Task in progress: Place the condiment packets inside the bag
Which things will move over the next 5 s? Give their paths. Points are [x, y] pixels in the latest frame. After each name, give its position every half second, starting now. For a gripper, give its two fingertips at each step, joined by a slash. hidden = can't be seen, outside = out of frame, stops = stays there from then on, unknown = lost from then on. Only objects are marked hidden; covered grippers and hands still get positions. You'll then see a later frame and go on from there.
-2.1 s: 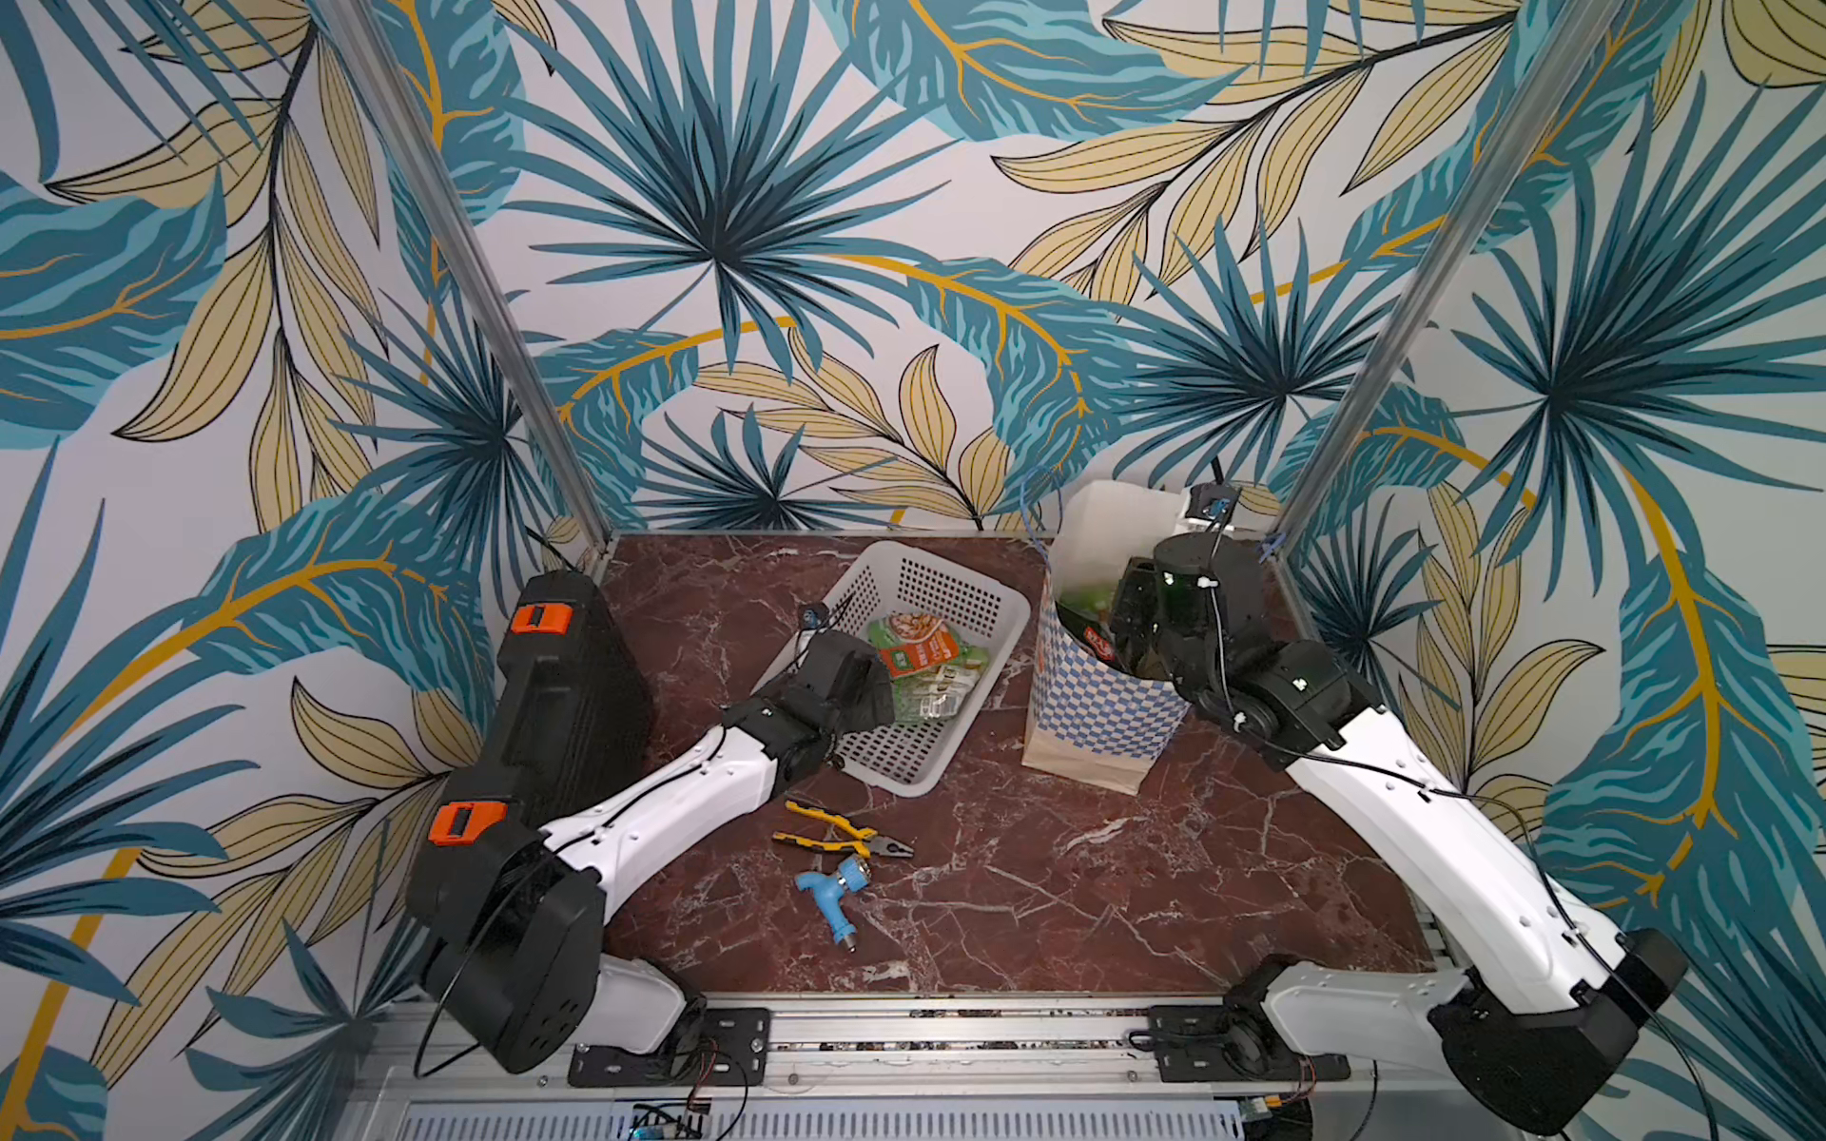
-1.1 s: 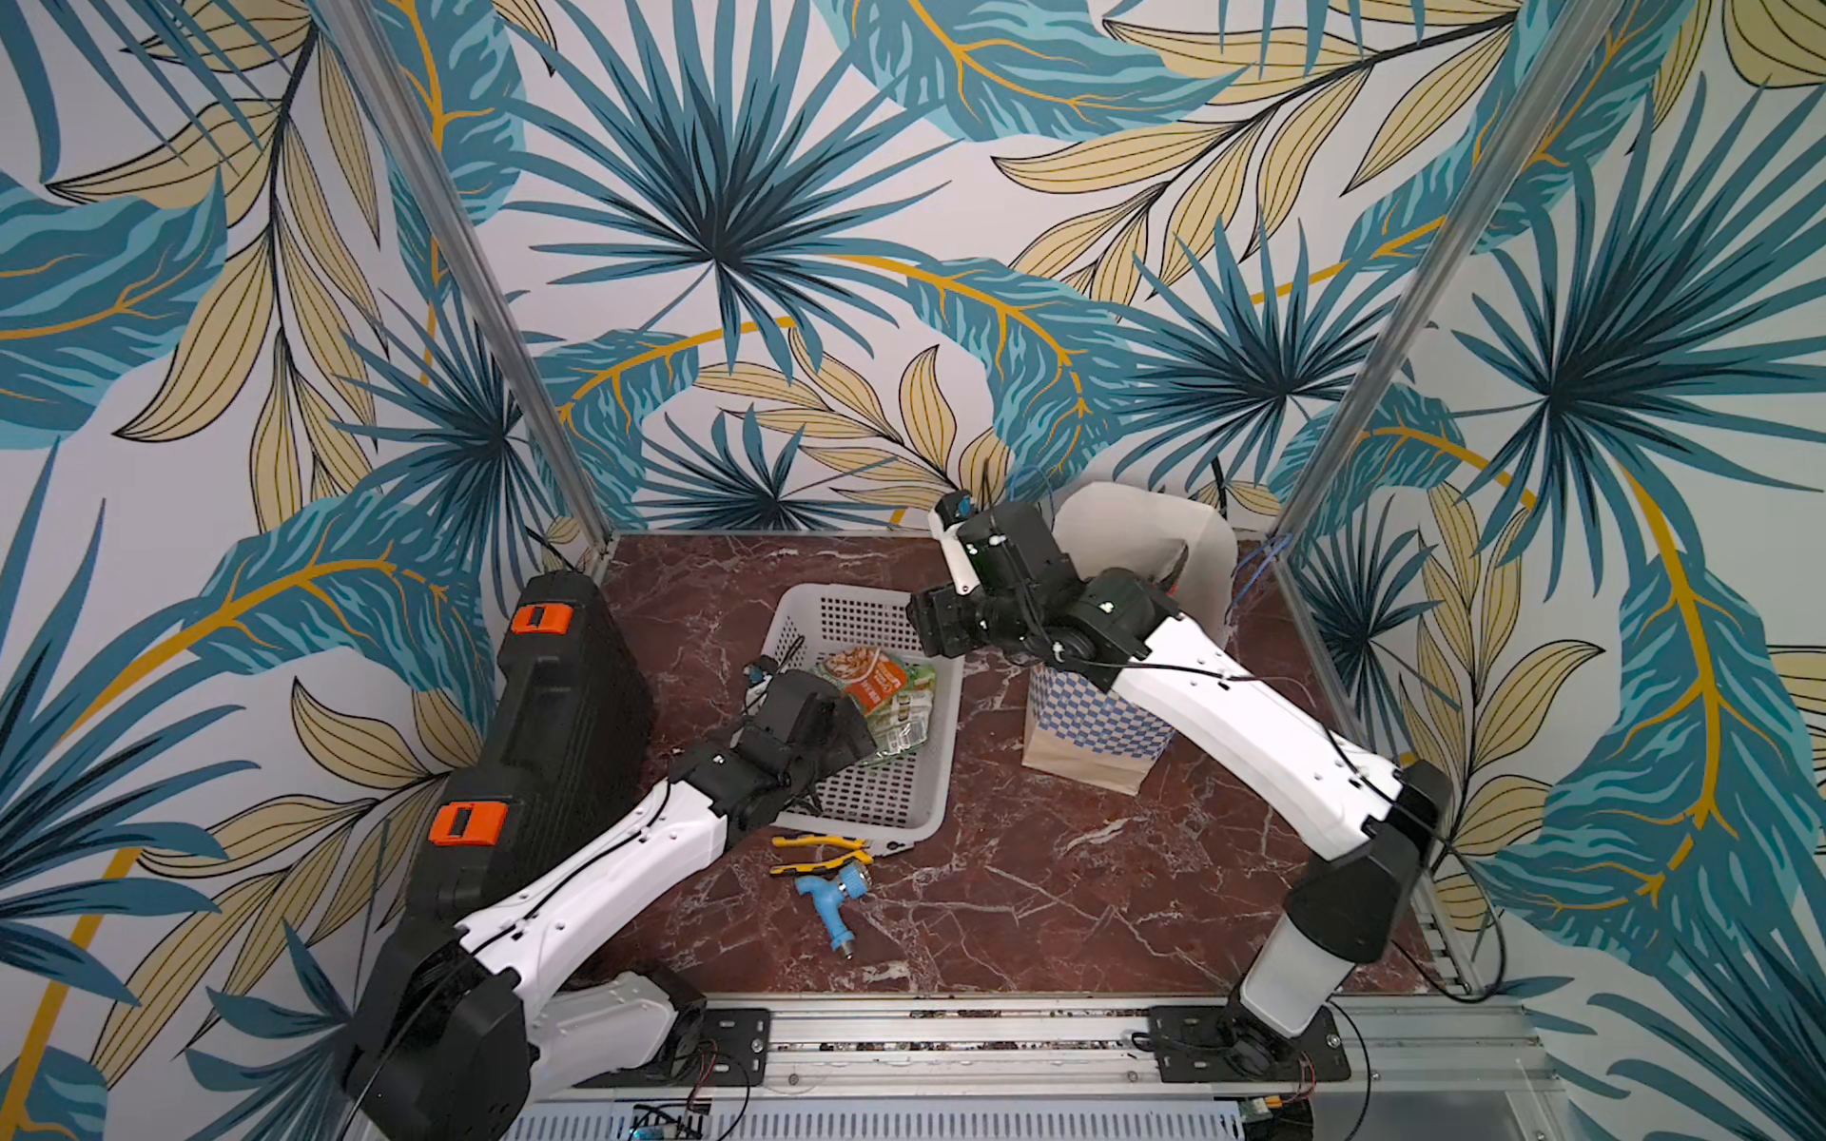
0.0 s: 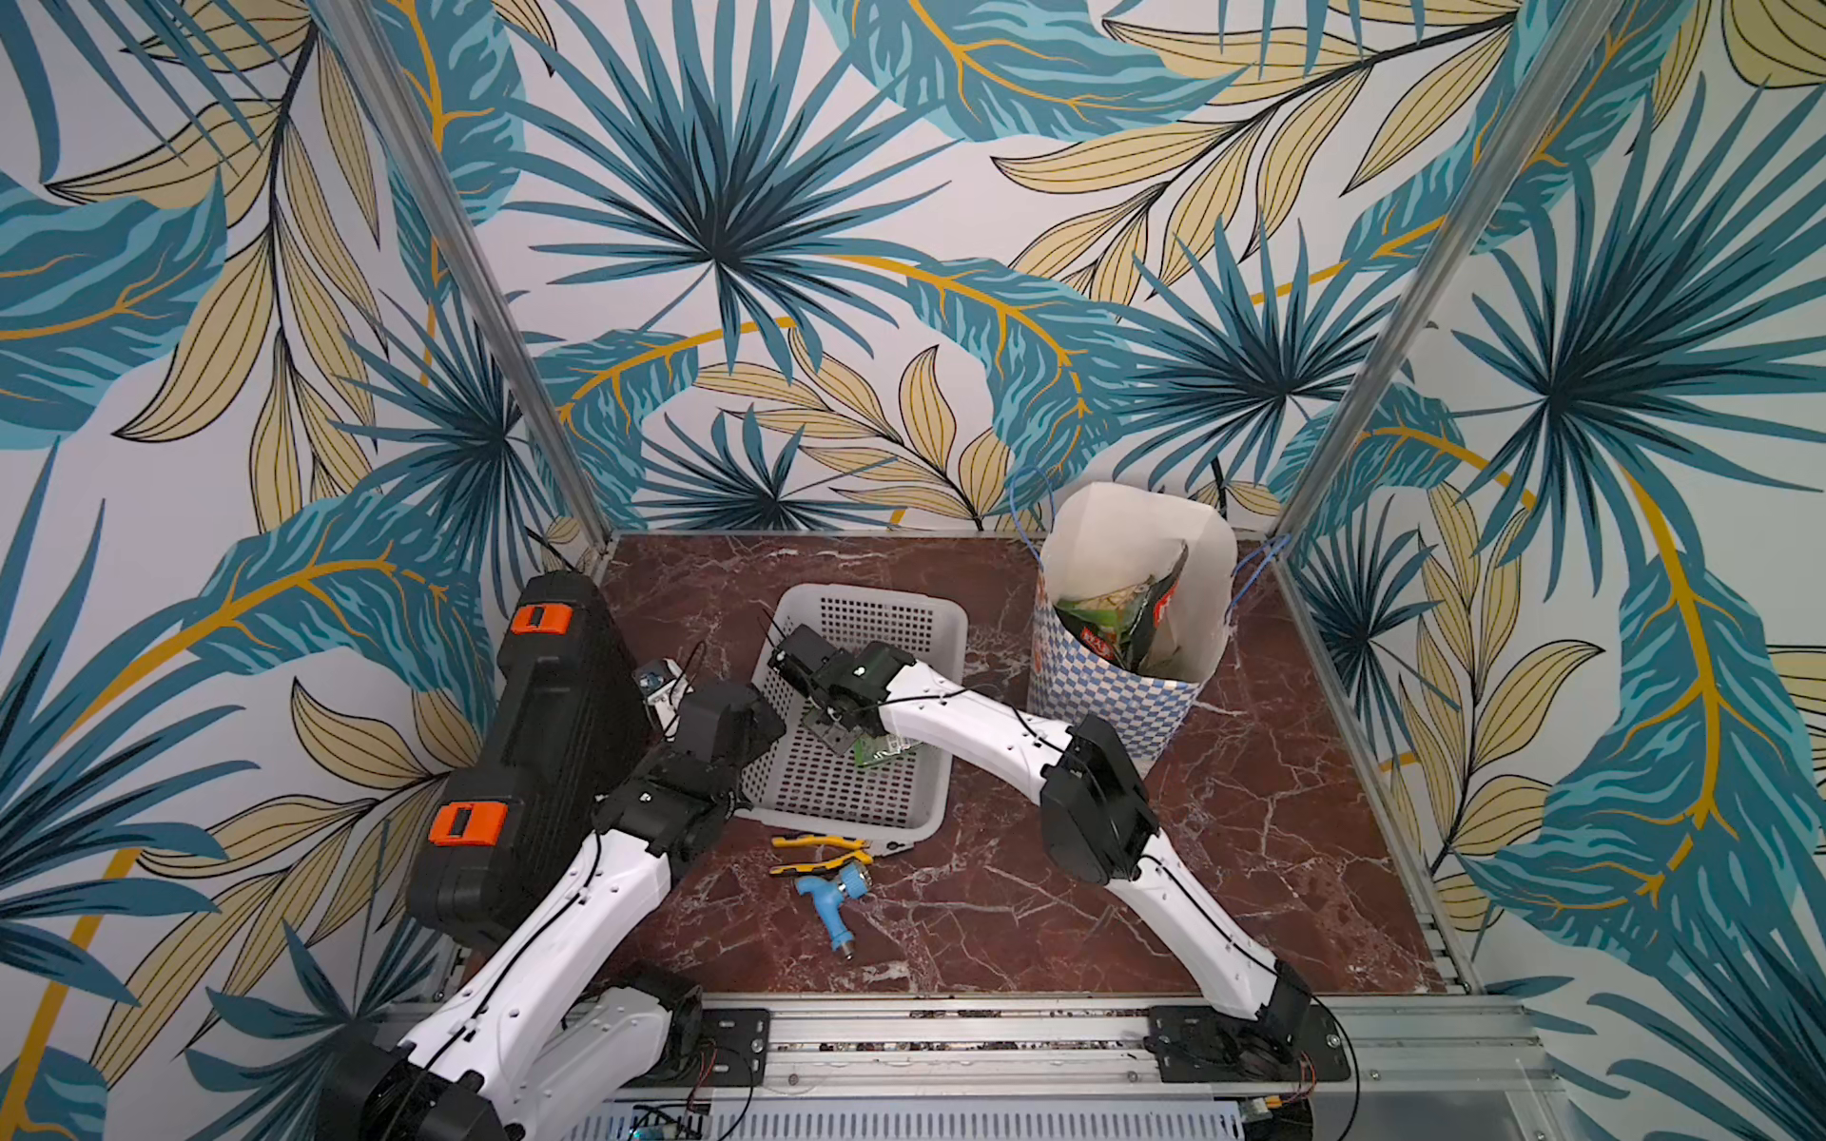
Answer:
green and orange condiment packet: [864, 687] [887, 679] hidden [864, 565] [931, 548] [1085, 515] [1096, 590] [1090, 610] stops
left gripper: [765, 707]/[779, 733] [765, 710]/[779, 733] [762, 708]/[776, 733] [781, 700]/[796, 731] [827, 700]/[837, 743] [873, 704]/[879, 752] [893, 707]/[894, 755] [903, 707]/[903, 756] [930, 685]/[916, 724] [883, 683]/[875, 725] [882, 684]/[877, 729]
right gripper: [779, 659]/[807, 696] [765, 676]/[793, 713] [782, 661]/[801, 685] [851, 614]/[862, 629] [959, 591]/[967, 603] [1108, 568]/[1116, 577] [1104, 569]/[1106, 612] [1091, 573]/[1093, 626] [1076, 610]/[1084, 662] [1068, 624]/[1079, 677] [1068, 633]/[1081, 684]

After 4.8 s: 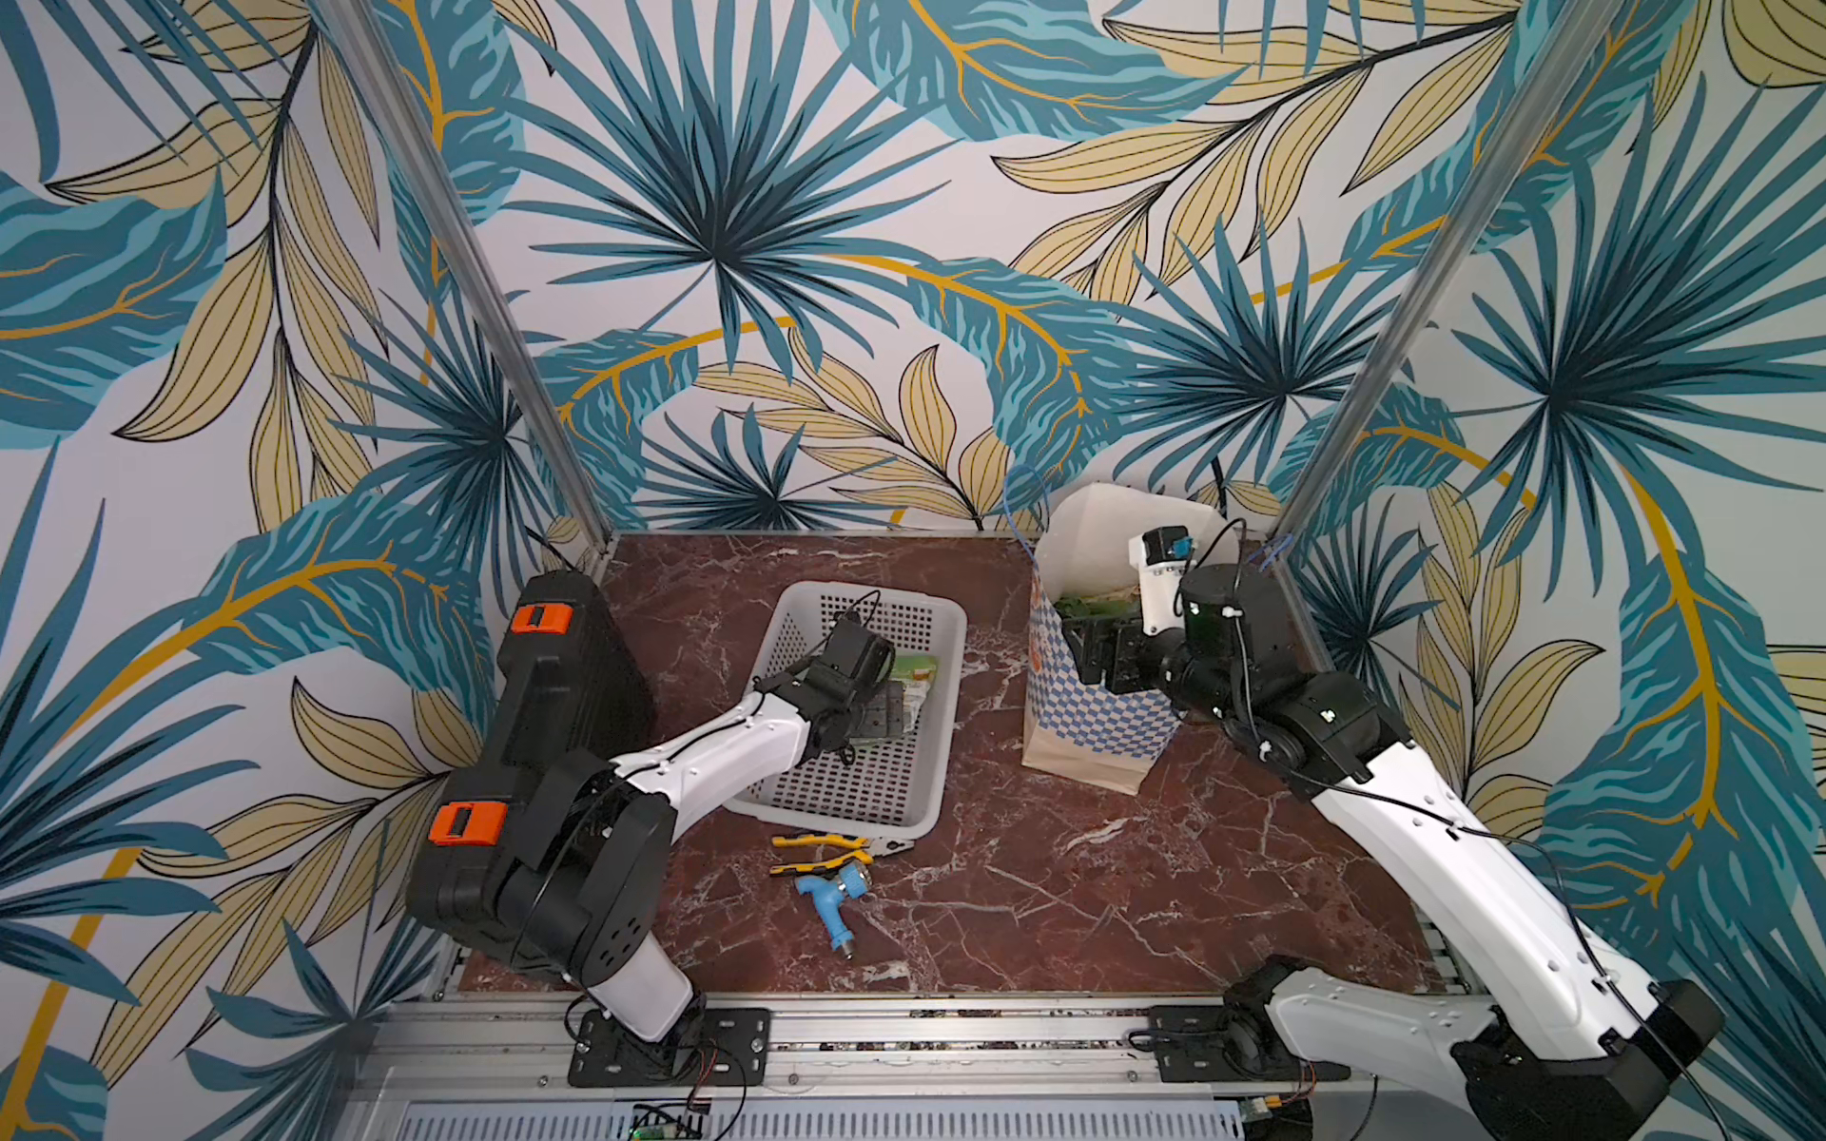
green and white condiment packet: [896, 696] [886, 694] [877, 694] [867, 699] [866, 699] hidden hidden [1012, 525] [1119, 506] [1120, 571] [1119, 612]
left gripper: [887, 687]/[882, 733] [875, 680]/[869, 722] [874, 674]/[868, 714] [915, 681]/[906, 719] [919, 678]/[910, 714] [924, 641]/[915, 665] [946, 602]/[941, 618] [1005, 576]/[1005, 591] [1101, 544]/[1100, 565] [1114, 541]/[1106, 579] [1113, 553]/[1102, 601]
right gripper: [1067, 628]/[1078, 679] [1070, 640]/[1085, 692] [1073, 651]/[1090, 702] [1074, 654]/[1091, 706] [1088, 659]/[1105, 713] [1113, 669]/[1132, 726] [1181, 685]/[1187, 743] [1252, 699]/[1238, 755] [1266, 707]/[1244, 762] [1247, 707]/[1230, 764] [1240, 703]/[1223, 760]

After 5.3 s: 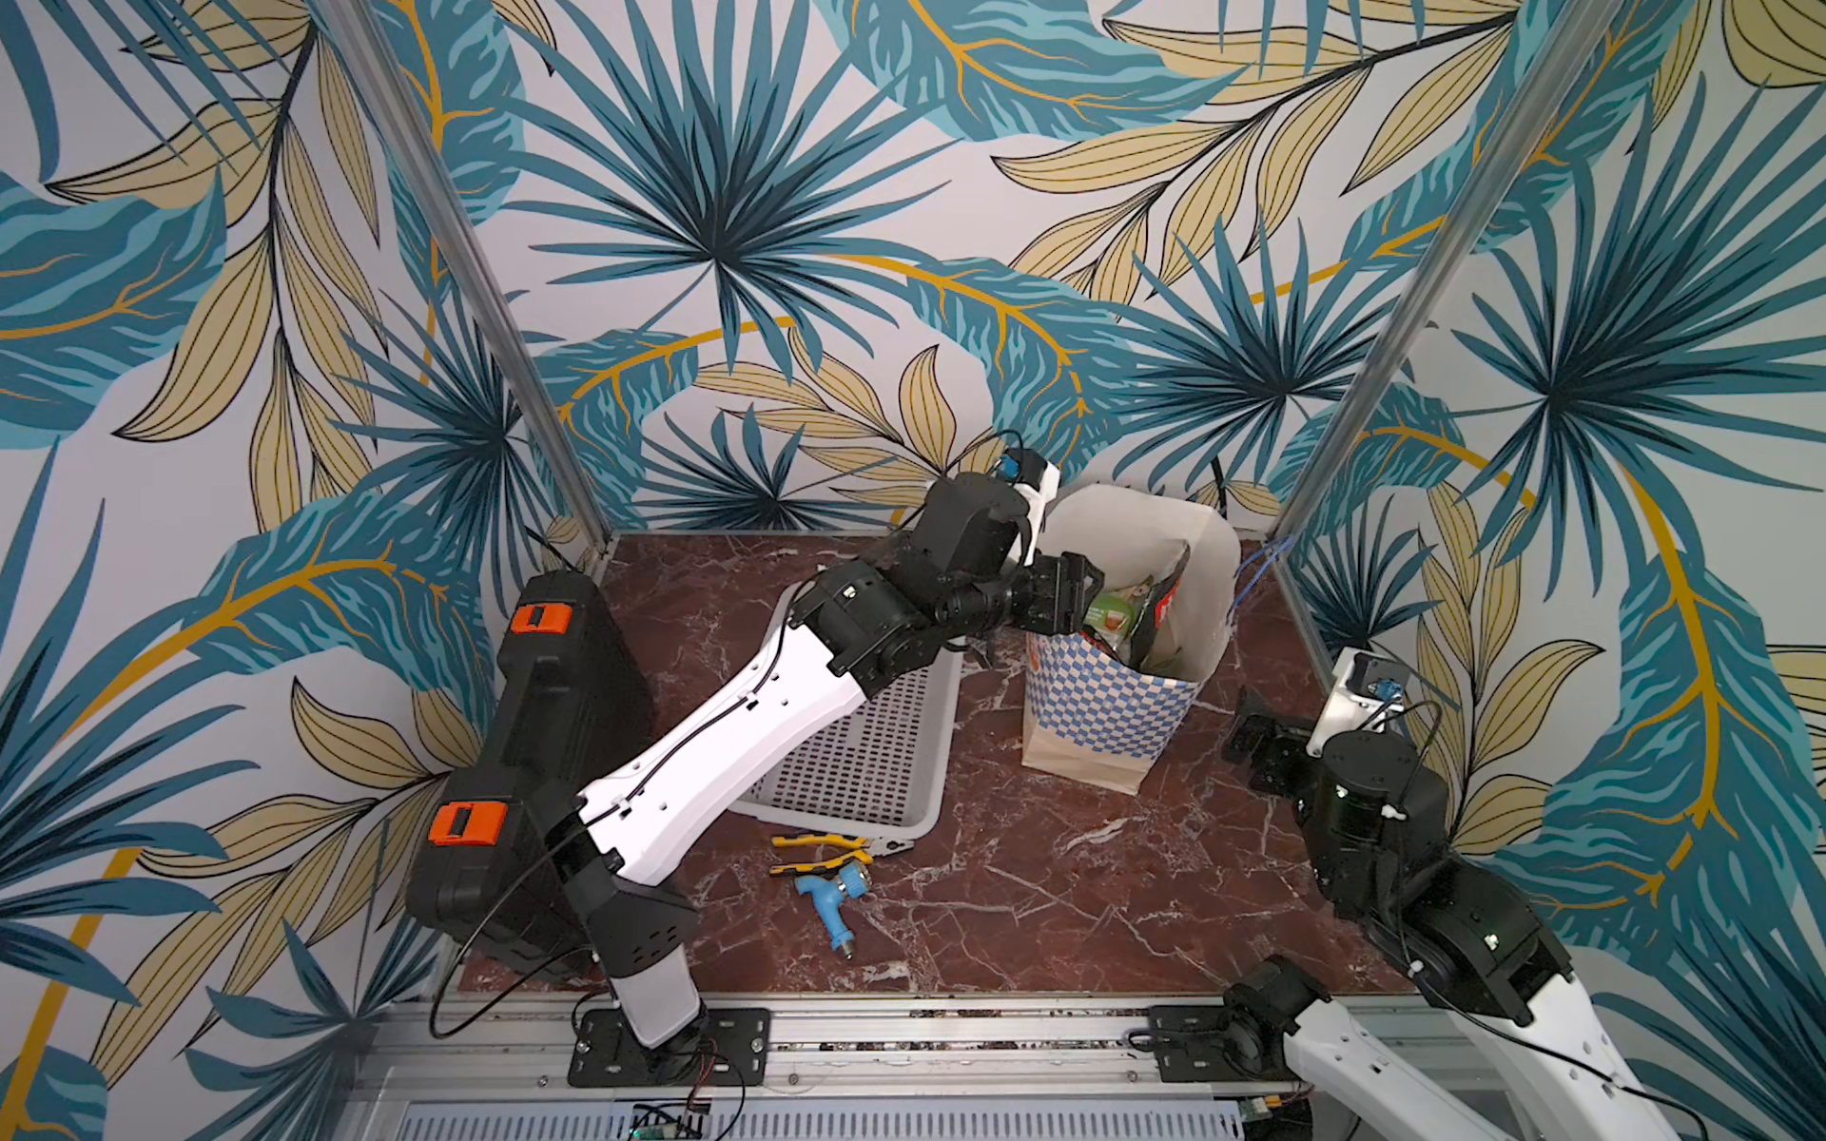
white perforated basket: [845, 710] [845, 710] [845, 710] [845, 710] [845, 710] [845, 710] [803, 708] [733, 705] stops
blue checkered paper bag: [1121, 636] [1121, 636] [1105, 634] [1073, 628] [1067, 628] [1070, 628] [1010, 640] [916, 662] stops
green and orange condiment packet: [1099, 622] [1093, 622] [1077, 620] [1044, 616] [1033, 613] [1038, 613] [980, 626] [882, 648] stops
green and white condiment packet: [1116, 613] [1096, 608] [1080, 606] [1047, 602] [1036, 599] [1041, 599] [986, 615] [890, 636] stops
black and red condiment packet: [1155, 608] [1155, 608] [1141, 604] [1104, 596] [1087, 593] [1090, 596] [1035, 610] [939, 633] stops
left gripper: [1101, 573]/[1090, 622] [1044, 513]/[1038, 556] [1039, 495]/[1033, 525] [1019, 476]/[1013, 491] [964, 499]/[964, 516] [973, 508]/[970, 519] [962, 514]/[959, 526] [962, 525]/[959, 536] [847, 531]/[841, 591] [750, 636]/[767, 688] [749, 675]/[757, 723]
right gripper: [1247, 696]/[1227, 753] [1252, 570]/[1233, 625] [1218, 526]/[1208, 564] [1133, 522]/[1138, 533] [1090, 531]/[1096, 542] [1090, 533]/[1096, 545] [1085, 546]/[1090, 559] [1076, 568]/[1081, 582] [1173, 593]/[1176, 642] [1184, 653]/[1178, 702] [1180, 690]/[1174, 736]

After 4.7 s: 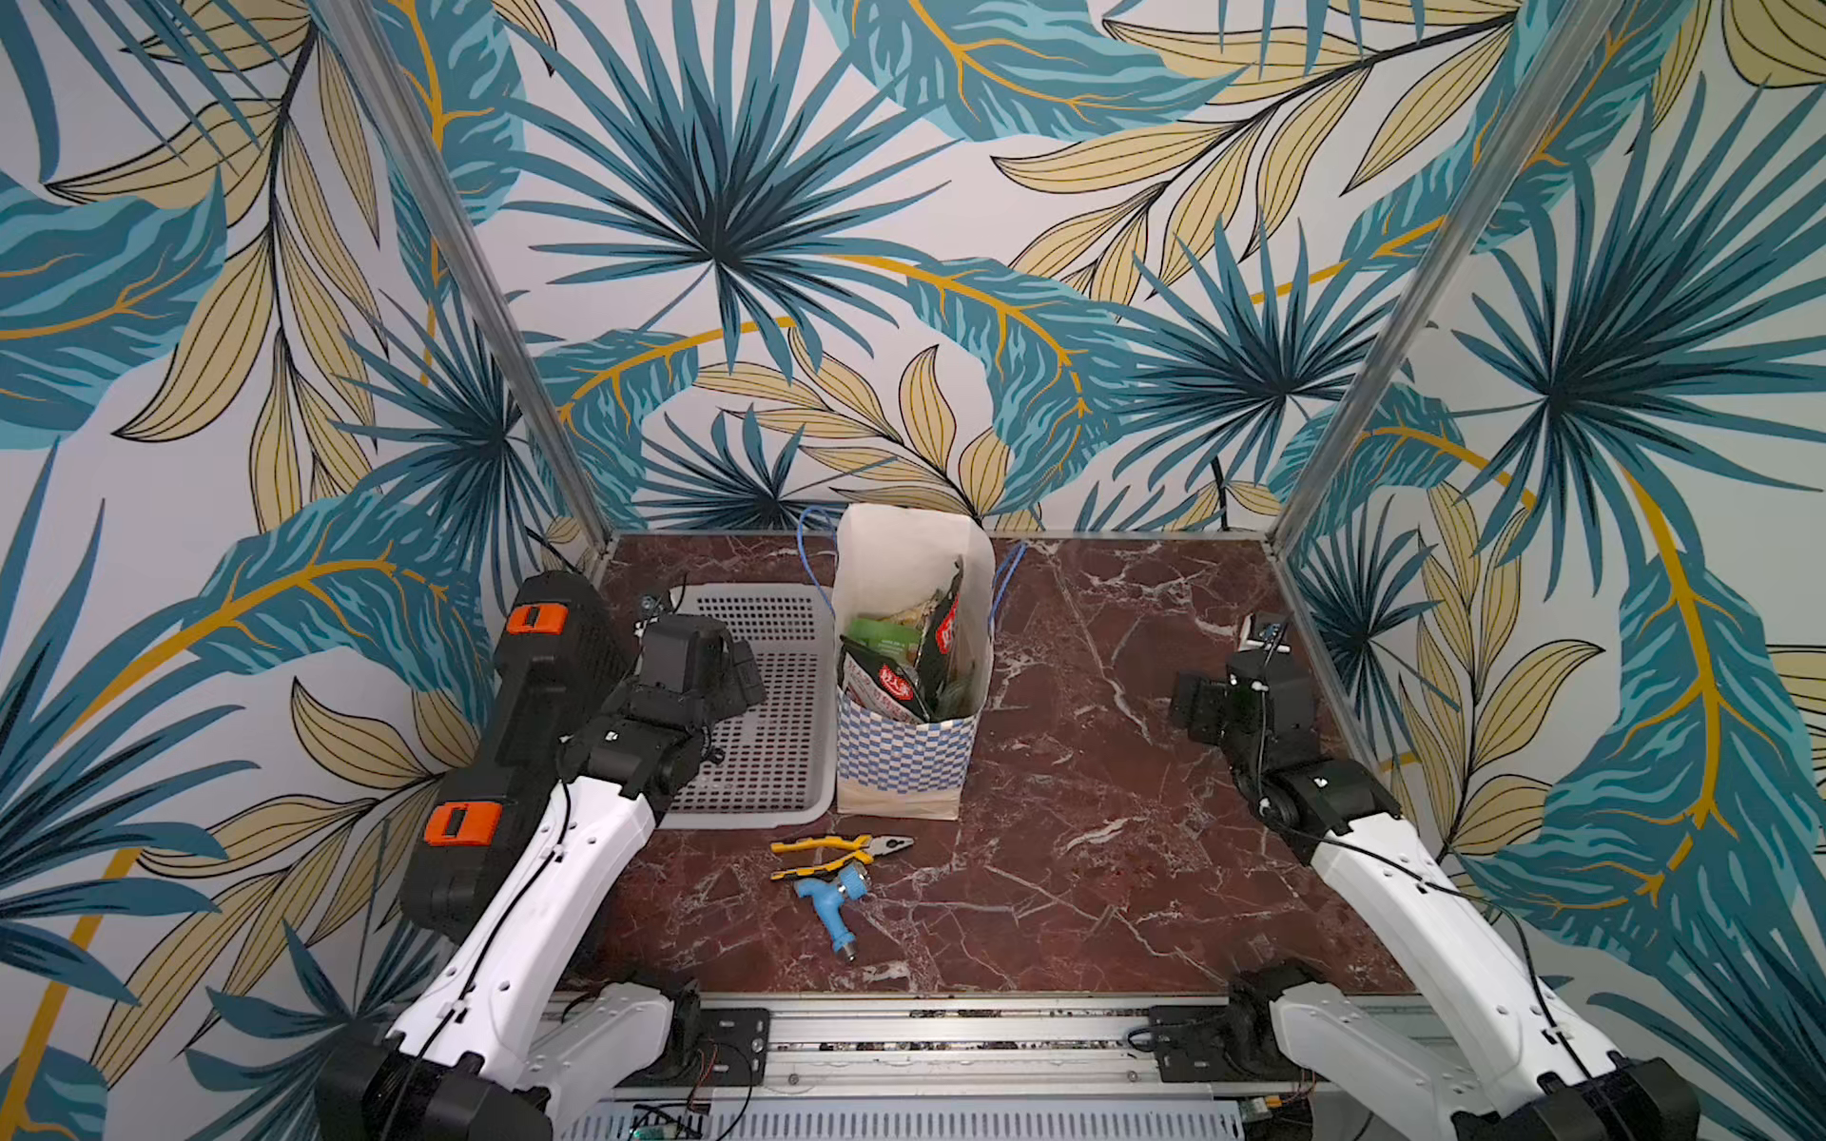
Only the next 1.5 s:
left gripper: [750, 650]/[762, 699] [748, 691]/[755, 739] [756, 682]/[759, 730] [765, 685]/[767, 730]

